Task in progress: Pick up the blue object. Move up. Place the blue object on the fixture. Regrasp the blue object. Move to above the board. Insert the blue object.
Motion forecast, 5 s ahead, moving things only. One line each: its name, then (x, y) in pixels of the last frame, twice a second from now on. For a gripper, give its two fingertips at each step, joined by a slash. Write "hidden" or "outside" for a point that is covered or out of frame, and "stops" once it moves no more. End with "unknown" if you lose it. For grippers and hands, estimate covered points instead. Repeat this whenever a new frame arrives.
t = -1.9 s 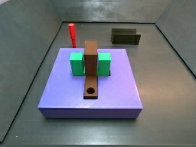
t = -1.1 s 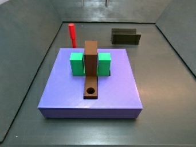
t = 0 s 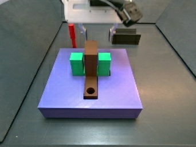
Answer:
blue hexagonal peg: hidden hidden hidden hidden hidden hidden hidden (96, 47) (95, 47) (95, 39) (95, 36)
gripper: (109, 41)/(87, 41) (108, 47)/(87, 48) (108, 51)/(87, 51) (106, 52)/(86, 52) (106, 53)/(86, 52) (104, 54)/(85, 54) (99, 54)/(90, 54) (100, 54)/(91, 54) (100, 53)/(91, 53) (99, 46)/(90, 46) (100, 41)/(91, 41)

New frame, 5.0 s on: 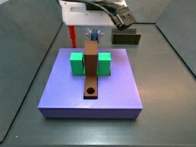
blue hexagonal peg: (95, 36) (106, 31) (112, 30) (117, 23) (118, 24) (123, 27) (125, 30) (125, 31) stops
gripper: (100, 41)/(91, 41) (110, 35)/(100, 34) (117, 32)/(107, 31) (122, 24)/(112, 23) (123, 24)/(114, 24) (129, 27)/(120, 27) (130, 30)/(121, 30) (130, 31)/(121, 31) (136, 24)/(116, 25) (138, 13)/(117, 17) (141, 10)/(119, 15)

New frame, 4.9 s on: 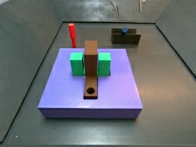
gripper: (140, 10)/(118, 15) (146, 8)/(124, 12) (148, 6)/(126, 7) (149, 13)/(126, 13) (148, 11)/(125, 12) (146, 17)/(124, 19) (141, 23)/(121, 24) (136, 25)/(116, 27) (134, 30)/(114, 31) (134, 31)/(114, 32) (133, 32)/(113, 33)

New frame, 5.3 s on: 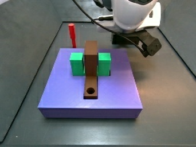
blue hexagonal peg: hidden hidden hidden hidden (127, 0) hidden hidden hidden hidden (90, 1) (89, 16)
gripper: (127, 32)/(119, 32) (128, 31)/(119, 31) (128, 31)/(119, 32) (126, 31)/(117, 32) outside outside outside outside outside outside outside

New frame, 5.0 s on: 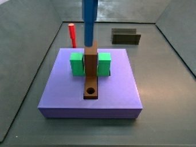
blue hexagonal peg: (89, 16) (98, 33) (101, 35) (106, 44) (101, 53) (95, 64) (91, 72) (90, 74) (91, 75) (92, 80) (93, 82)
gripper: outside (111, 22)/(86, 20) (113, 25)/(89, 23) (117, 36)/(95, 35) (113, 42)/(91, 41) (104, 59)/(84, 58) (100, 68)/(80, 66) (99, 69)/(80, 66) (100, 71)/(81, 68) (101, 80)/(83, 78) (102, 80)/(85, 77)

